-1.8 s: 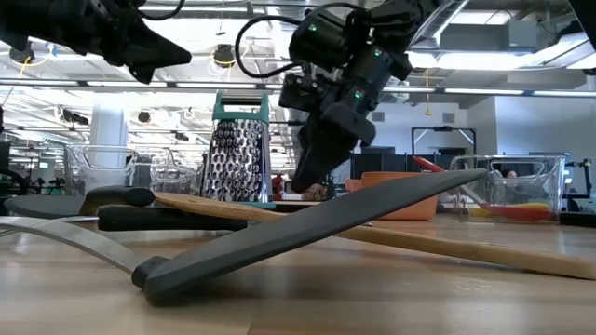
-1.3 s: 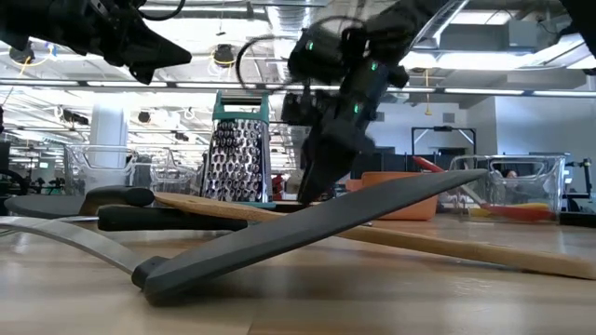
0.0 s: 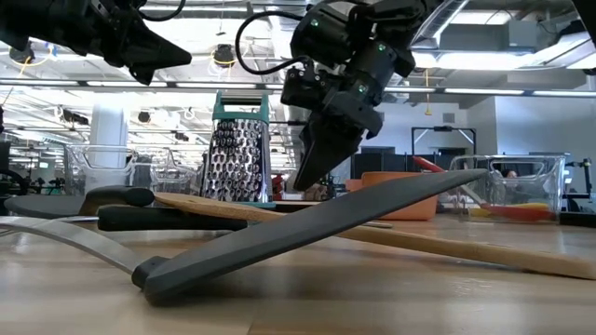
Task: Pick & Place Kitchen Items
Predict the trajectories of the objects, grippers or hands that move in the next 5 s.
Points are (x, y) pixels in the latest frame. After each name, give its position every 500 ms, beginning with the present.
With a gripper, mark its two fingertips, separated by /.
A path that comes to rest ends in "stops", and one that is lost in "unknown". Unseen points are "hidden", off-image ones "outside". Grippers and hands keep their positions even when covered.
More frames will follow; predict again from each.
slim metal utensil: (315, 223) (328, 224) (331, 224) (325, 222) (325, 222) (325, 222) (326, 163) (327, 103) (333, 74) (345, 106) (356, 148)
robot's right gripper: (301, 187)/(298, 188) (309, 216)/(306, 216) (309, 227)/(306, 226) (309, 227)/(308, 227) (309, 228)/(308, 228) (309, 228)/(308, 228) (300, 189)/(299, 190) (300, 88)/(299, 91) (322, 58)/(323, 60) (330, 103)/(332, 104) (332, 142)/(335, 143)

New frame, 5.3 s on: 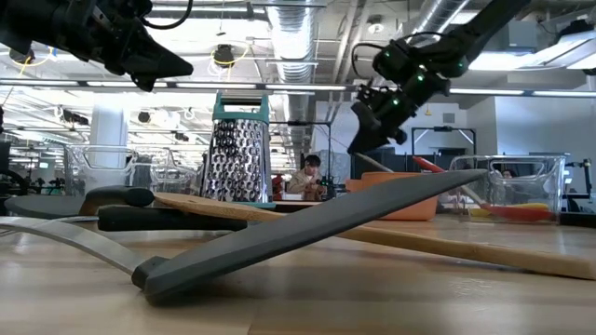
slim metal utensil: (365, 158) (374, 173) (379, 178) hidden hidden hidden hidden hidden hidden hidden hidden
robot's left gripper: (191, 69)/(191, 68) (191, 68)/(191, 68) (191, 68)/(191, 68) (191, 68)/(191, 67) (191, 68)/(191, 68) (191, 68)/(191, 68) (191, 68)/(191, 68) (191, 69)/(191, 69) (191, 73)/(191, 73) (194, 84)/(194, 84) (198, 74)/(197, 74)
robot's right gripper: (348, 152)/(351, 153) (359, 170)/(362, 170) (365, 175)/(369, 176) (360, 166)/(367, 168) (362, 118)/(363, 120) (365, 82)/(365, 82) (355, 63)/(355, 63) (355, 64)/(355, 64) (334, 116)/(334, 116) (319, 87)/(319, 87) (346, 60)/(346, 60)

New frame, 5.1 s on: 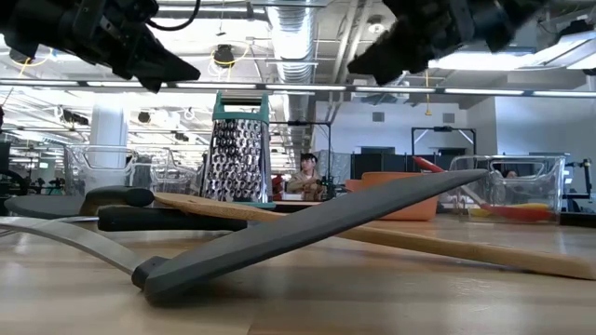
robot's left gripper: (198, 73)/(198, 73) (210, 60)/(210, 59) (239, 56)/(239, 56) (239, 51)/(239, 51) (246, 28)/(246, 28) (242, 30)/(242, 30) (259, 88)/(259, 88) (264, 64)/(264, 63) (263, 60)/(263, 59) (270, 48)/(270, 48) (279, 20)/(279, 20)
robot's right gripper: (350, 67)/(350, 67) (371, 71)/(371, 71) (378, 78)/(378, 78) stops

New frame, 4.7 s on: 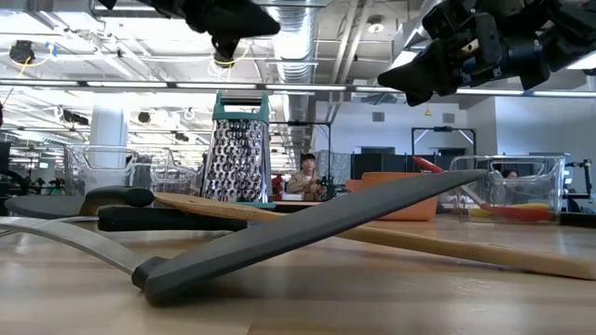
robot's left gripper: (278, 26)/(278, 26) (279, 18)/(279, 18) outside (333, 6)/(333, 6) (301, 17)/(301, 17) (297, 22)/(297, 22) (297, 25)/(296, 21) (291, 38)/(288, 27) (261, 96)/(256, 88) (267, 91)/(263, 83) (276, 80)/(273, 71)
robot's right gripper: (378, 81)/(378, 81) (378, 81)/(378, 81) (385, 70)/(385, 70) (384, 66)/(384, 66) (385, 71)/(385, 71) (385, 71)/(385, 71) (385, 71)/(385, 71) (387, 77)/(387, 77) stops

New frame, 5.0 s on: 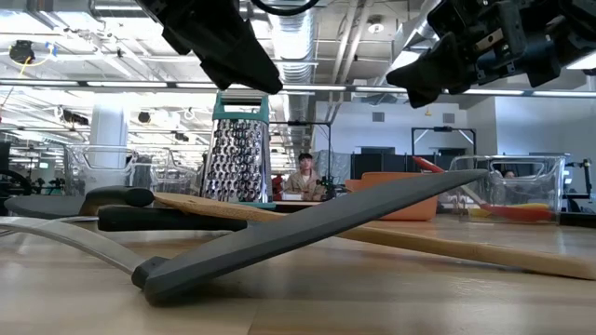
robot's left gripper: (276, 80)/(273, 71) (287, 74)/(285, 66) (290, 70)/(288, 62) (305, 59)/(305, 49) (353, 61)/(353, 61) (330, 79)/(330, 79) (289, 137)/(289, 137) (289, 137)/(289, 137) (286, 143)/(284, 140) (260, 181)/(253, 177) (289, 224)/(282, 221)

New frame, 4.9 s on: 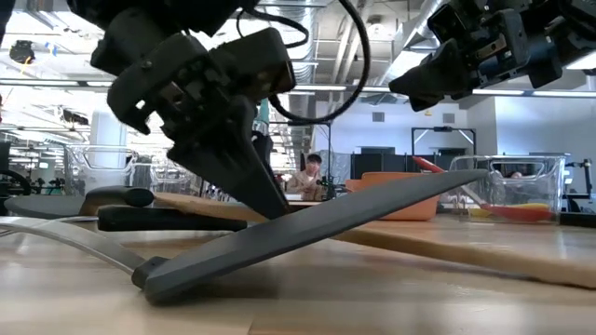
long wooden spatula: (380, 239) (372, 234) (361, 232) stops
robot's left gripper: (288, 215)/(280, 211) (283, 233)/(278, 229) (271, 241)/(264, 238) (308, 88)/(305, 63) outside (360, 14)/outside (282, 108)/(274, 96) (270, 137)/(260, 129) (266, 185)/(249, 181) (253, 221)/(230, 222) (256, 226)/(241, 227)

